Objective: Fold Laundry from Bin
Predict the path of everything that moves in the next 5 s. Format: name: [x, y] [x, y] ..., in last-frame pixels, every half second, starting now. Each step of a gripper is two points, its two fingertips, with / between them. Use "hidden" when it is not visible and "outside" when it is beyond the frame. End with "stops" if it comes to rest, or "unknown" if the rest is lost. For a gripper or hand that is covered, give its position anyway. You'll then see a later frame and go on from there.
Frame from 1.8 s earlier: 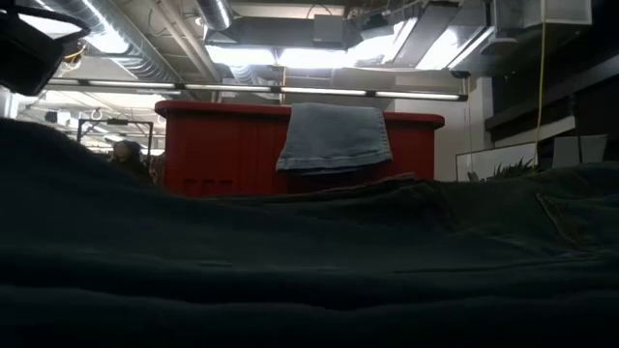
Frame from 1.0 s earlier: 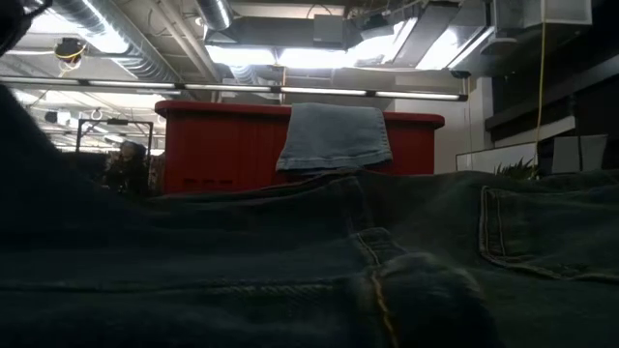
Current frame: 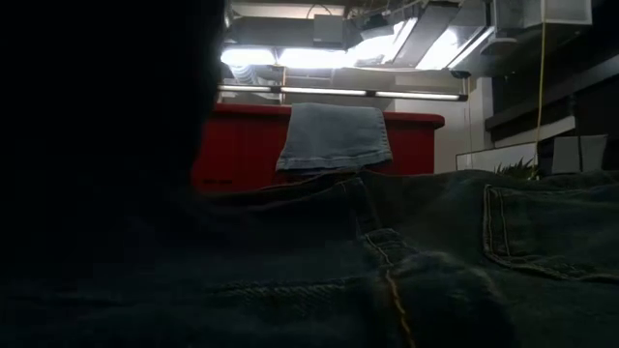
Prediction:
dark blue jeans: [285, 217] [285, 198] [300, 184] [309, 179] stops

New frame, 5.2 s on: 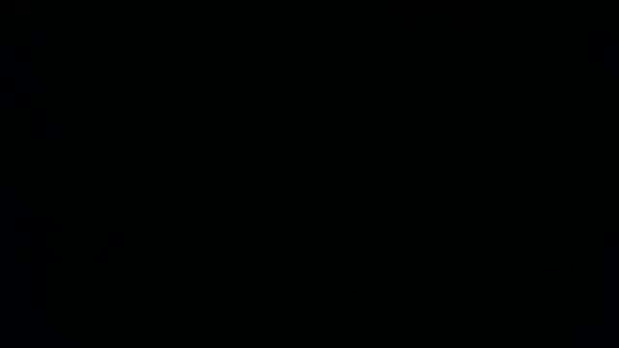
dark blue jeans: [309, 179] [309, 179] [309, 179] [312, 181] [314, 183] [358, 186] [417, 190] [465, 195] [467, 200] stops
left gripper: outside outside outside outside outside outside outside [456, 20]/[452, 16] [442, 101]/[437, 96] [431, 165]/[426, 159] [438, 156]/[433, 152]

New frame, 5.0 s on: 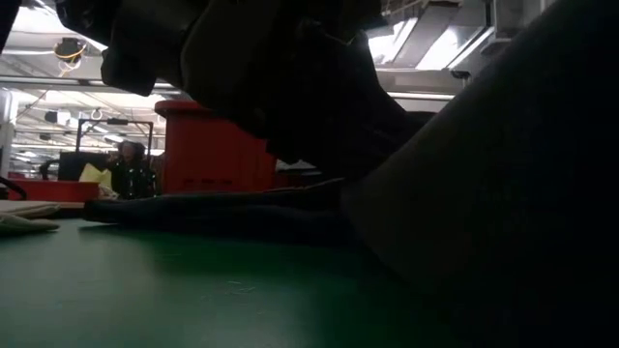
dark blue jeans: [469, 205] [469, 201] [469, 201] [469, 206] [469, 209] [469, 205] [469, 201] [471, 208] [471, 219] [464, 214] [460, 214]
left gripper: [435, 159]/[430, 155] [476, 114]/[471, 109] [465, 42]/[479, 18] [428, 167]/[425, 161] [406, 200]/[401, 195] [406, 141]/[408, 129] [438, 35]/[447, 12] [443, 108]/[439, 97] [404, 221]/[399, 213] [411, 94]/[406, 87] [437, 44]/[433, 36]

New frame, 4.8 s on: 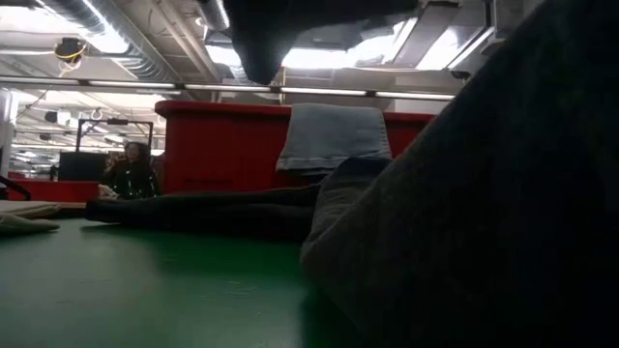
dark blue jeans: [459, 211] [462, 221] [464, 232] [464, 242] [463, 236] [461, 226] [459, 217] [457, 213] [453, 210] stops
left gripper: [416, 10]/[411, 3] [480, 112]/[476, 103] [528, 204]/[523, 194] [507, 255]/[502, 243] [464, 245]/[459, 235] [415, 219]/[409, 213] [374, 199]/[369, 196] [369, 205]/[364, 201] outside outside outside

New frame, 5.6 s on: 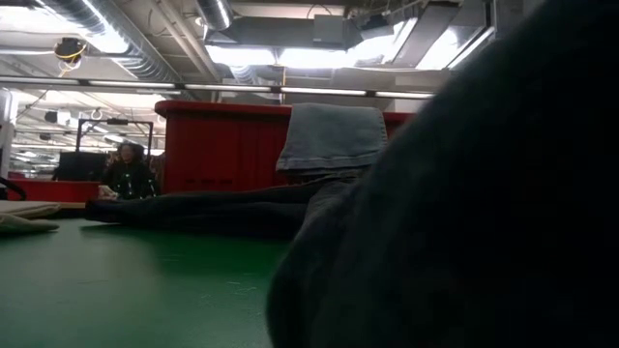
dark blue jeans: [450, 208] [450, 208] [450, 208] [452, 210] [455, 213] [455, 213] [457, 215] [464, 228] [464, 240] [462, 235] [462, 229]
left gripper: outside outside outside outside [135, 139]/[155, 136] [113, 208]/[141, 205] [106, 212]/[135, 210] [125, 205]/[133, 204] [156, 175]/[164, 173] [207, 113]/[215, 111] [266, 46]/[273, 44]

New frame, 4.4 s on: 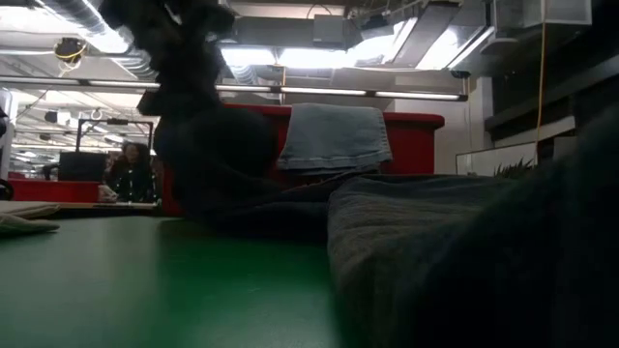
dark blue jeans: [462, 237] [462, 231] [465, 226] [471, 225] [480, 225] [483, 233] [484, 239] stops
left gripper: [192, 130]/[199, 129] [250, 64]/[257, 62] [318, 16]/[324, 14] [396, 24]/[401, 21] [512, 27]/[516, 24] [566, 83]/[571, 79] [586, 114]/[592, 105] [591, 117]/[604, 94] [582, 98]/[598, 68] [533, 78]/[542, 55] [435, 83]/[442, 66]

